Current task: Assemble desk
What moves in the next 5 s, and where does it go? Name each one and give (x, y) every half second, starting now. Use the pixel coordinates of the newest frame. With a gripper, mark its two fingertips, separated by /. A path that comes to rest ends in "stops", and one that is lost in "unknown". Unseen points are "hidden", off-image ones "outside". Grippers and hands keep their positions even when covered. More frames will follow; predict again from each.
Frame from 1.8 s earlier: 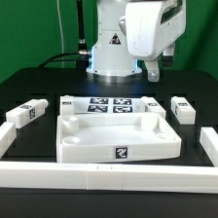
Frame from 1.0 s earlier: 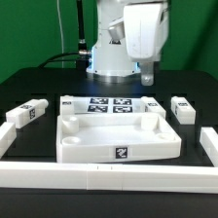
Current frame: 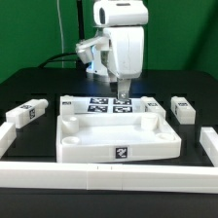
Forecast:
white desk top: (118, 137) (118, 137) (118, 137) (118, 137) (117, 136) (125, 141) (134, 145) (142, 150) (144, 151) stops
gripper: (123, 98)/(117, 91) (121, 100)/(113, 93) (123, 118)/(116, 109) (122, 127)/(118, 119) (119, 124)/(119, 123) (119, 124)/(119, 123) (139, 129)/(139, 128) (149, 135)/(149, 134) (149, 136)/(149, 135) (151, 140)/(150, 132) (153, 123)/(154, 111)

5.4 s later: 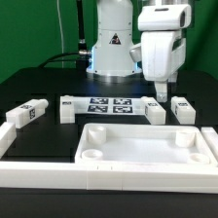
gripper: (164, 99)/(171, 91) (162, 100)/(171, 92) (164, 100)/(190, 95) (168, 100)/(198, 95) (173, 101)/(203, 97) (175, 98)/(205, 94) (175, 96)/(204, 92) (175, 97)/(204, 93) (173, 99)/(201, 95) (169, 100)/(197, 97) (170, 103)/(198, 100)

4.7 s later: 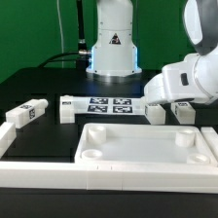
white desk leg: (183, 110) (183, 110) (183, 110) (183, 110) (182, 105) (182, 94) (184, 88) (186, 80) (190, 72) (194, 71) (200, 76)
gripper: (169, 102)/(196, 99) (173, 105)/(200, 102) (172, 111)/(199, 107) (177, 110)/(194, 108) (180, 108)/(192, 106) (178, 87)/(190, 85) (181, 89)/(194, 87) (180, 71)/(194, 69) (182, 70)/(197, 68) (185, 58)/(201, 56) (190, 61)/(207, 60)

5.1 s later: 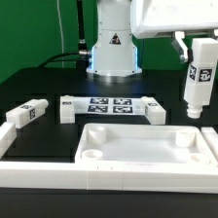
white desk leg: (201, 77) (203, 89) (201, 97) (204, 107) (208, 117) (207, 120) (209, 126) (207, 126) stops
gripper: (191, 62)/(207, 60) (192, 73)/(209, 72) (190, 80)/(208, 79) (194, 86)/(212, 84) (198, 100)/(216, 98) (196, 101)/(213, 99) (198, 108)/(215, 106) (199, 109)/(215, 107) (186, 104)/outside (188, 83)/outside (189, 92)/outside

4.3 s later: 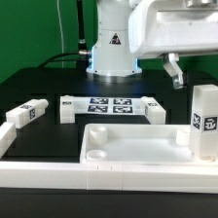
gripper: (186, 87)/outside (188, 87)/outside (189, 96)/outside (190, 100)/outside (183, 103)/outside (196, 101)/(214, 96) (197, 100)/(216, 97) (196, 99)/(216, 98) (199, 98)/outside (195, 98)/outside (195, 102)/outside

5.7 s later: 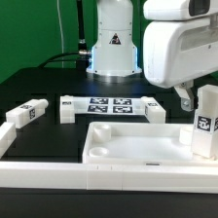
gripper: (195, 106)/outside (202, 103)/(215, 98) (201, 103)/(216, 98) (197, 102)/(216, 100) (195, 101)/(216, 101) (197, 101)/(216, 102) (192, 100)/outside (196, 103)/outside (203, 106)/outside (210, 104)/outside (209, 103)/outside

